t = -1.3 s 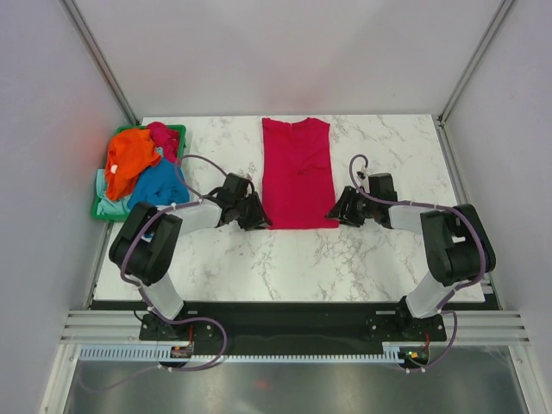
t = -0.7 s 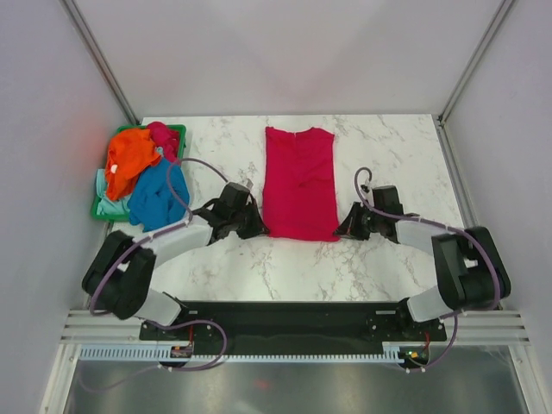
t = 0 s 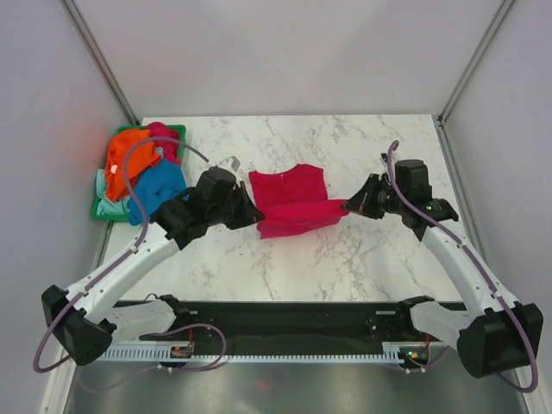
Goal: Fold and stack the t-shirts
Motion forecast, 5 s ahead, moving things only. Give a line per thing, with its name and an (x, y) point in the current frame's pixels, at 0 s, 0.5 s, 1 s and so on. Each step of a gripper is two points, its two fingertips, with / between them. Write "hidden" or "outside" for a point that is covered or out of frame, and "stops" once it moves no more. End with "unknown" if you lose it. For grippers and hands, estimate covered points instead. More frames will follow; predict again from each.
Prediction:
crimson t-shirt: (294, 201) (294, 197) (292, 190) (291, 190) (290, 191) (338, 191) (398, 184) (428, 179) (434, 179) stops
robot's left gripper: (262, 216)/(262, 216) (255, 191)/(255, 191) (249, 172)/(257, 165) (236, 158)/(251, 146) (225, 180)/(243, 172) (207, 230)/(225, 223) (204, 232)/(222, 227) (207, 234)/(225, 229) (207, 234)/(225, 228) (203, 227)/(221, 222) (197, 221)/(215, 218)
robot's right gripper: (343, 206)/(343, 206) (333, 180)/(333, 180) (310, 137)/(328, 148) (317, 168)/(335, 179) (318, 188)/(319, 188) (368, 185)/(368, 185) (436, 178)/(436, 178) (458, 165)/(459, 165) (467, 147)/(499, 149) (365, 131)/(389, 136) (297, 213)/(319, 209)

